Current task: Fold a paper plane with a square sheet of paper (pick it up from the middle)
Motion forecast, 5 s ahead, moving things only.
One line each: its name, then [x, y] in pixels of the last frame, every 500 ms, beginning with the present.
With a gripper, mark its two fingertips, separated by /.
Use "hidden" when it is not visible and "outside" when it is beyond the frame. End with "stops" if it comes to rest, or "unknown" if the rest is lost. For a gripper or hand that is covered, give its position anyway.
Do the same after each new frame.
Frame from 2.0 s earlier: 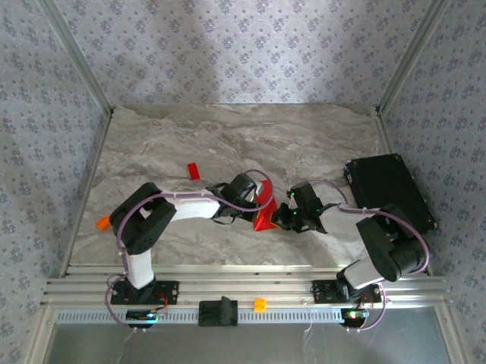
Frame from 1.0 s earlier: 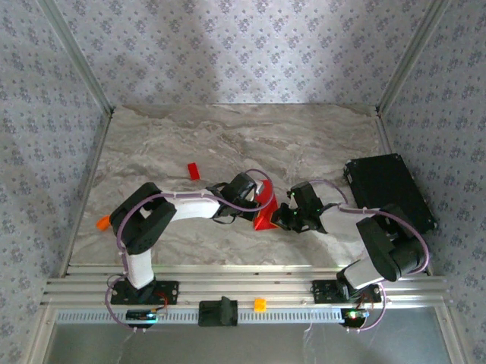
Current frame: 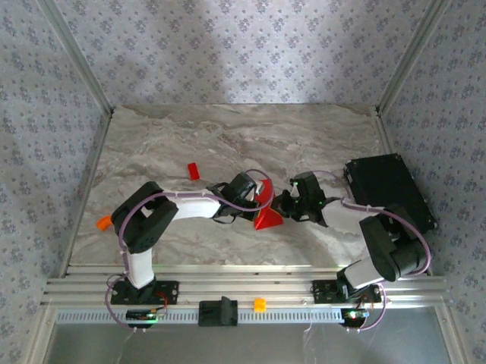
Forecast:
robot's right gripper: [271, 207]/[271, 207] [265, 206]/[266, 207] [267, 209]/[267, 209] [269, 212]/[269, 212] [275, 203]/[275, 203] [280, 204]/[280, 204] [271, 207]/[271, 207] [283, 203]/[283, 204] [270, 210]/[270, 210] [272, 214]/[272, 214] [273, 214]/[273, 214]

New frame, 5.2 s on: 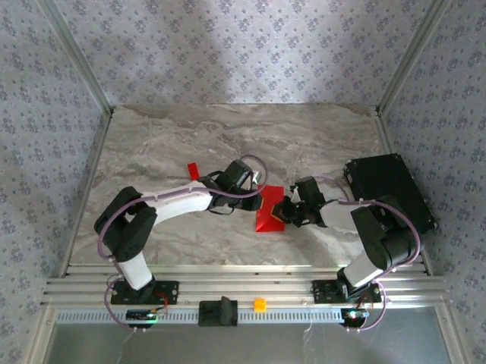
robot's left gripper: [256, 203]/[260, 203] [265, 217]/[265, 217] [266, 222]/[266, 222] [264, 226]/[264, 226] [262, 229]/[263, 229] [258, 235]/[259, 235] [259, 230]/[259, 230] [266, 223]/[266, 223] [261, 231]/[261, 231] stops

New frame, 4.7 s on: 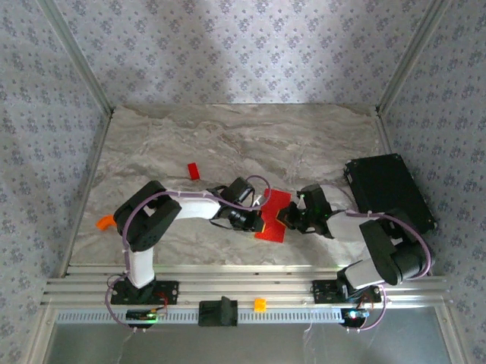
robot's left gripper: [262, 231]/[262, 231] [262, 231]/[262, 231] [262, 231]/[262, 231] [262, 231]/[262, 231] [261, 231]/[261, 231] [270, 228]/[270, 228] [264, 233]/[264, 233] [252, 240]/[252, 240] [260, 225]/[260, 225] [258, 231]/[258, 231] [258, 231]/[258, 231]
robot's right gripper: [277, 218]/[277, 218] [271, 222]/[271, 222] [291, 210]/[291, 210] [276, 219]/[276, 219] [277, 219]/[277, 219] [277, 219]/[277, 219] [277, 219]/[277, 219] [276, 218]/[276, 219] [276, 218]/[276, 218] [277, 216]/[277, 216] [266, 223]/[266, 223]

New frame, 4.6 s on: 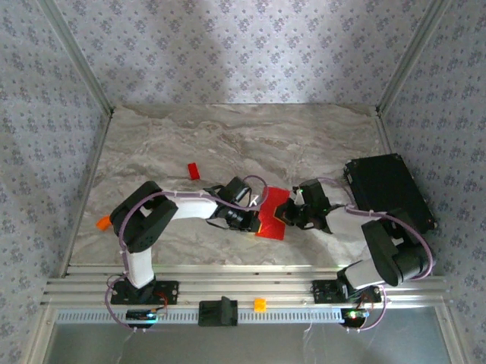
robot's left gripper: [258, 231]/[258, 231] [258, 231]/[258, 231] [258, 231]/[258, 231] [259, 231]/[259, 231] [259, 231]/[259, 231] [261, 230]/[261, 230] [261, 227]/[261, 227] [266, 214]/[266, 214] [265, 219]/[265, 219] stops
robot's right gripper: [274, 215]/[275, 215] [268, 222]/[268, 222] [267, 221]/[268, 221] [273, 222]/[273, 222] [267, 220]/[267, 220] [289, 211]/[289, 211] [287, 207]/[289, 209] [283, 228]/[289, 232] [278, 231]/[284, 236] [276, 217]/[283, 224] [279, 210]/[284, 215]

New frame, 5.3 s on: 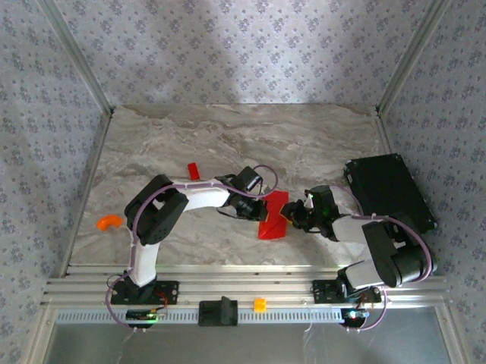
red paper sheet: [273, 215] [271, 215] [274, 211] [278, 207] [274, 206] [254, 210] stops
robot's left gripper: [264, 220]/[265, 220] [262, 222]/[262, 222] [242, 201]/[244, 201] [208, 202]/[217, 199] [167, 203]/[180, 194] [164, 210]/[178, 200] [201, 206]/[211, 202] [228, 208]/[236, 204] [236, 214]/[244, 211] stops
robot's right gripper: [280, 212]/[283, 215] [281, 212]/[281, 213] [272, 201]/[272, 201] [287, 197]/[288, 197] [277, 200]/[277, 199] [238, 207]/[245, 205] [265, 203]/[268, 205] [261, 207]/[262, 207] stops

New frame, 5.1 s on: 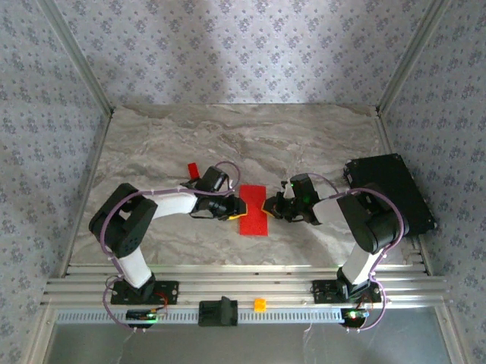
robot's right gripper: [263, 208]/[263, 209] [263, 208]/[263, 209] [261, 198]/[266, 201] [248, 226]/[259, 219] [245, 235]/[255, 223] [247, 230]/[256, 221] [248, 227]/[253, 222] [248, 226]/[252, 223] stops

